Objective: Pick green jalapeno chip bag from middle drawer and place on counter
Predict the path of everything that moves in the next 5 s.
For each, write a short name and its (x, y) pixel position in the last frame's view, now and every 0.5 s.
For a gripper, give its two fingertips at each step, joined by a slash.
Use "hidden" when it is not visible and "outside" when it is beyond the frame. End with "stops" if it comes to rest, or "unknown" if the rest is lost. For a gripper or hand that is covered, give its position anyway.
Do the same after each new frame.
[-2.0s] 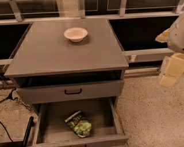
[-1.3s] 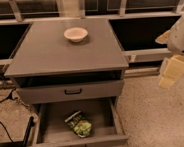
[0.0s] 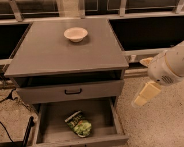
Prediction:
robot gripper with yellow fingers: (135, 106)/(140, 62) (122, 117)/(129, 77) (113, 123)/(121, 86) (105, 126)/(115, 92) (97, 129)/(108, 98) (91, 129)/(102, 101) (85, 132)/(96, 105) (83, 132)/(94, 105) (80, 131)/(91, 105) (76, 131)/(88, 107) (76, 134)/(87, 111)

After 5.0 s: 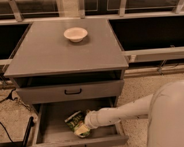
green jalapeno chip bag: (79, 124) (79, 124) (79, 124) (78, 125) (78, 125) (78, 125) (77, 124) (76, 120) (79, 117) (79, 112) (80, 104)
robot gripper with yellow fingers: (76, 134)/(87, 111) (75, 135)/(87, 113) (76, 136)/(86, 115) (77, 131)/(82, 119) (79, 127)/(78, 123) (79, 127)/(78, 123) (78, 126)/(78, 122) (78, 120)/(77, 117) (80, 116)/(78, 113) (80, 111)/(78, 107) (80, 101)/(78, 98)

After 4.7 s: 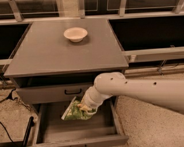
green jalapeno chip bag: (79, 110) (80, 101) (84, 90) (83, 87) (83, 76) (85, 62) (87, 55) (85, 55) (81, 53) (79, 54) (77, 54)
robot gripper with yellow fingers: (80, 109)/(78, 105) (80, 98)/(78, 94) (82, 85)/(80, 82) (81, 83)/(79, 79) (81, 70)/(79, 66) (82, 56)/(79, 52) (85, 49)/(82, 45) (84, 50)/(82, 45) (82, 49)/(80, 44) (80, 49)/(78, 44) (78, 49)/(77, 44)

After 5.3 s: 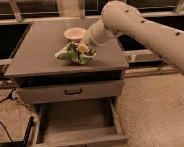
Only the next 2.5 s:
green jalapeno chip bag: (76, 54) (74, 52) (74, 51) (74, 51) (73, 52) (73, 54)
robot gripper with yellow fingers: (77, 49)/(76, 44) (75, 48)/(74, 43) (75, 47)/(74, 42) (75, 47)/(74, 42) (73, 54)/(73, 45) (72, 61)/(73, 47)

